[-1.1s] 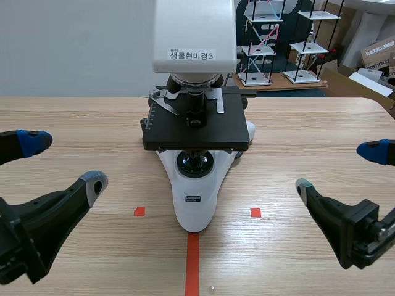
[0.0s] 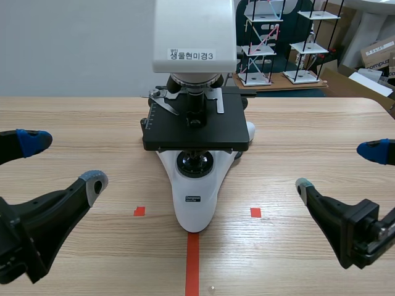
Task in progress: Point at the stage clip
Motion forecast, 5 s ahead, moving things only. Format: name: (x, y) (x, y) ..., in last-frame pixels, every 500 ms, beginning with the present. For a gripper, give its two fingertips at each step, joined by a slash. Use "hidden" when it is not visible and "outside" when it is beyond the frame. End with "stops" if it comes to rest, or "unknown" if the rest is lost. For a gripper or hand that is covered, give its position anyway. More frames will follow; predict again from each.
robot's left gripper: (50, 144)/(95, 174) (50, 144)/(95, 174) (50, 144)/(95, 174) (50, 144)/(95, 174) (59, 150)/(83, 166) (61, 141)/(61, 141) (55, 103)/(55, 103) (90, 99)/(90, 99) (100, 91)/(100, 91) (105, 97)/(105, 97) (104, 95)/(104, 95)

